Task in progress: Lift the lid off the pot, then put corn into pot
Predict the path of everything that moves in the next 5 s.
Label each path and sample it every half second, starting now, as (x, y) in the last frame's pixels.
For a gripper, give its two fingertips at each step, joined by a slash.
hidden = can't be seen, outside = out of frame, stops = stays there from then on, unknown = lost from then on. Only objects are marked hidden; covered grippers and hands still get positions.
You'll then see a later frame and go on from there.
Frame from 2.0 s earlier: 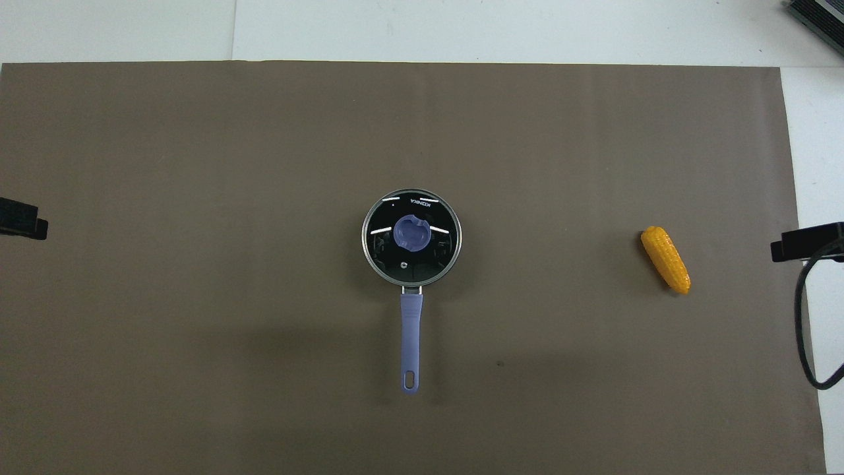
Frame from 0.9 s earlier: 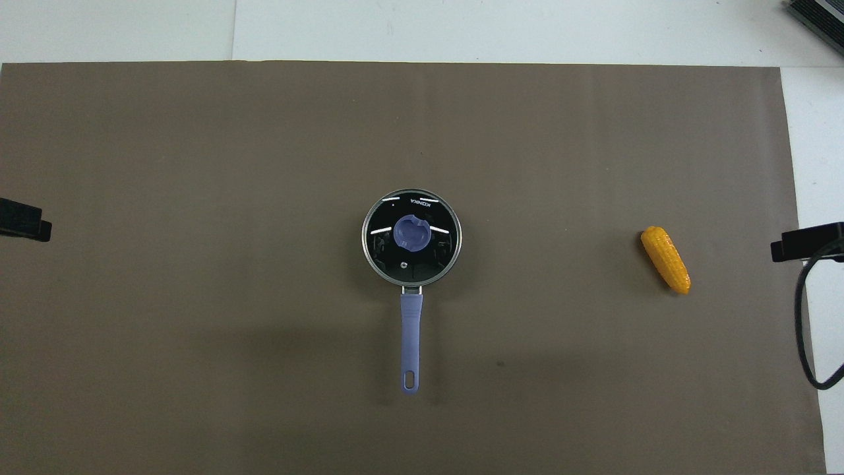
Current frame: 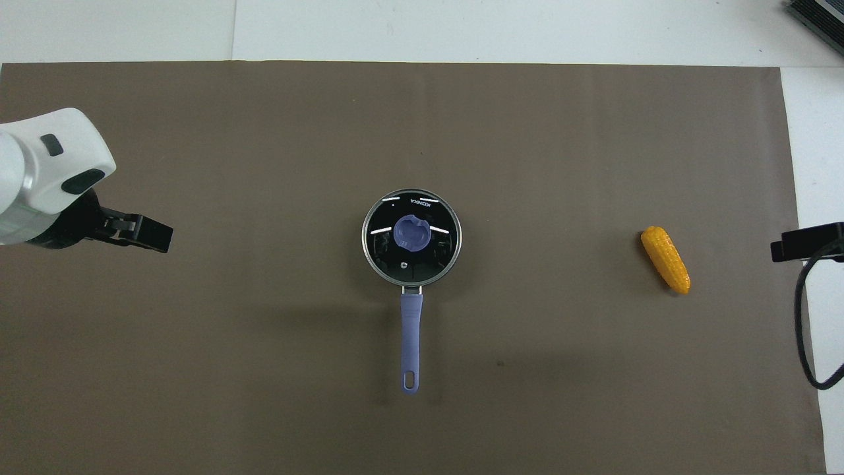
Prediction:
glass lid with blue knob: (411, 237) (411, 237) (411, 237) (411, 237) (411, 237) (411, 237) (411, 237) (411, 237) (410, 235) (330, 212) (253, 210)
robot's left gripper: (162, 242)/(93, 231) (237, 237)/(175, 218) (323, 233)/(268, 215) (401, 244)/(347, 235) (433, 240)/(380, 235) (435, 237)/(384, 233) (430, 235)/(394, 232) (429, 235)/(393, 233) (417, 223)/(378, 222) (330, 201)/(288, 198) (229, 210)/(188, 202)
robot's right gripper: outside/(779, 252) outside/(779, 252) outside/(779, 252) outside/(779, 252) outside/(779, 252) outside/(779, 252) outside/(779, 252) outside/(774, 250) (789, 241)/(722, 242) (729, 229)/(680, 244) (693, 227)/(660, 253)

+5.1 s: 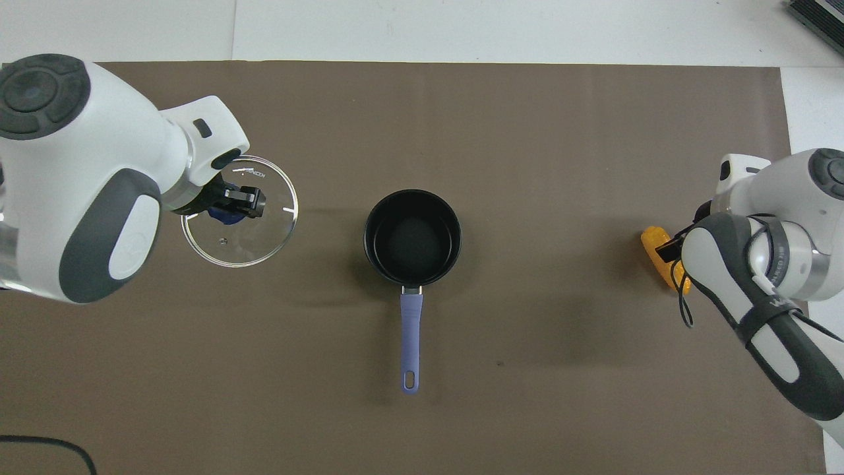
glass lid with blue knob: (239, 211) (139, 221) (68, 252) (71, 270) (107, 289) (128, 293) stops
yellow corn cob: (666, 259) (682, 253) (678, 256) (681, 253) (678, 243) (605, 234) (480, 232) (426, 237) (410, 242) (406, 245) (401, 245)
robot's left gripper: (208, 212)/(167, 203) (109, 227)/(70, 214) (52, 257)/(15, 242) (79, 286)/(46, 273) (123, 297)/(93, 285) (128, 288)/(84, 272) (116, 243)/(64, 230) (129, 207)/(72, 208) (107, 208)/(43, 215) (73, 219)/(2, 226) (51, 226)/outside
robot's right gripper: (692, 229)/(659, 255) (691, 230)/(658, 256) (679, 240)/(664, 250) (685, 237)/(668, 246) (661, 218)/(637, 223) (539, 221)/(515, 223) (446, 215)/(424, 213) (426, 216)/(405, 214) (421, 230)/(400, 228) (423, 234)/(399, 233) (428, 238)/(394, 237)

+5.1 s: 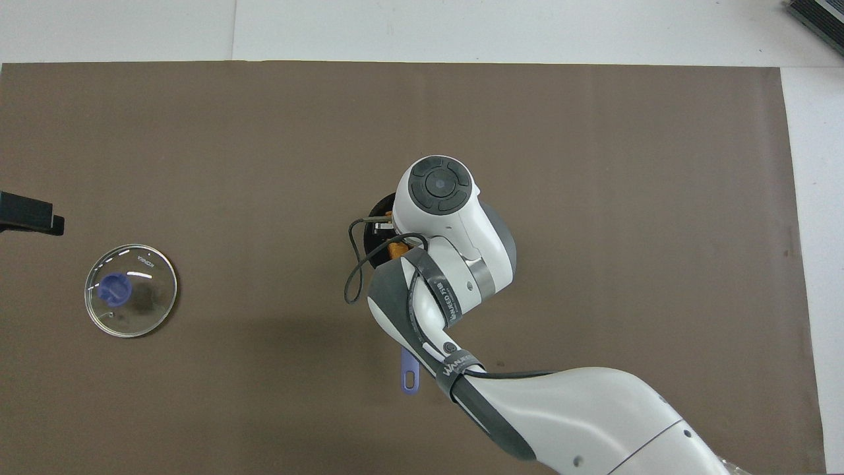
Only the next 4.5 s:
robot's right gripper: (431, 238)/(389, 236) (479, 219)/(424, 213) (617, 192)/(553, 187) (736, 209)/(659, 201) outside/(794, 226) (832, 236)/(753, 238) (824, 234)/(747, 236) (838, 230)/(760, 231) stops

